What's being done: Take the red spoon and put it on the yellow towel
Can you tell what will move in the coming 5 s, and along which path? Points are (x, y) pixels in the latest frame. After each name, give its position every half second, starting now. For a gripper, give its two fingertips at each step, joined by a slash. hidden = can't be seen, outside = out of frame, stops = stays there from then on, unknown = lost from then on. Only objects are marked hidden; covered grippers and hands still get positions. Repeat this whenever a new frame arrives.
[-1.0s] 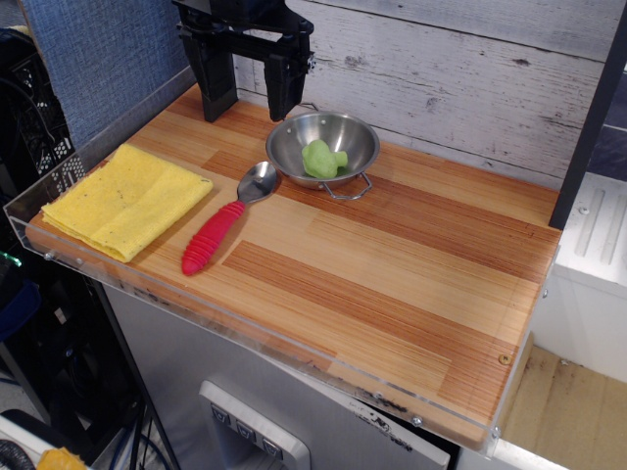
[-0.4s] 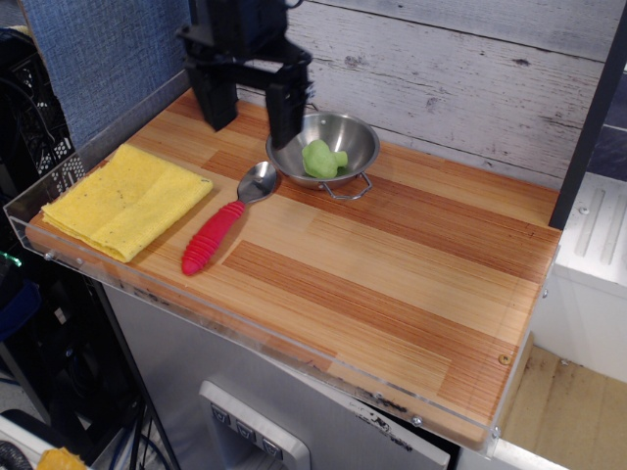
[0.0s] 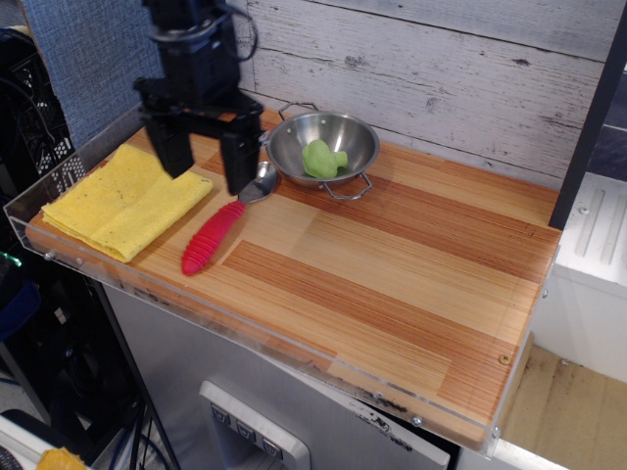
red-handled spoon: (229, 215) (229, 215) (229, 215) (234, 215) (238, 183) (203, 150) (164, 135) (138, 159) (117, 179) (111, 184) (128, 176)
steel bowl with handles: (322, 150) (322, 150) (322, 150) (322, 150) (347, 146) stops
green toy broccoli: (321, 160) (321, 160) (321, 160) (321, 160) (344, 156) stops
black robot gripper: (179, 175)/(236, 193) (185, 214)/(240, 231) (187, 244)/(241, 261) (195, 243)/(230, 256) (195, 213)/(227, 226) (158, 178)/(191, 191) (113, 160)/(142, 173) (91, 182)/(118, 195) (71, 201)/(98, 214) (67, 206)/(95, 219) (83, 197)/(110, 211)

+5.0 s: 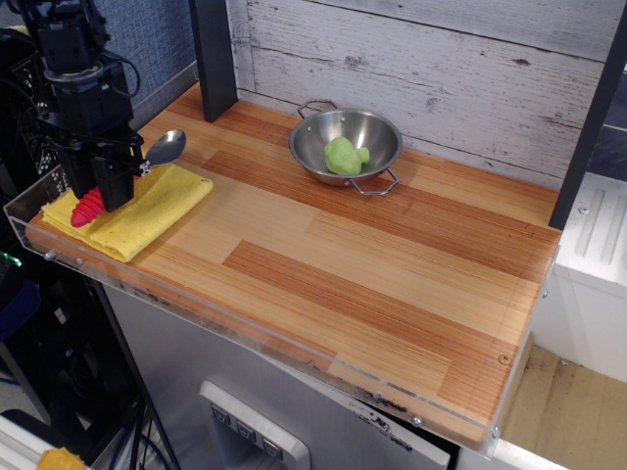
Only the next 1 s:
red-handled spoon: (128, 176) (136, 187) (136, 188)
black robot gripper: (83, 197)/(110, 211) (78, 173)/(117, 186) (67, 134)/(120, 152)

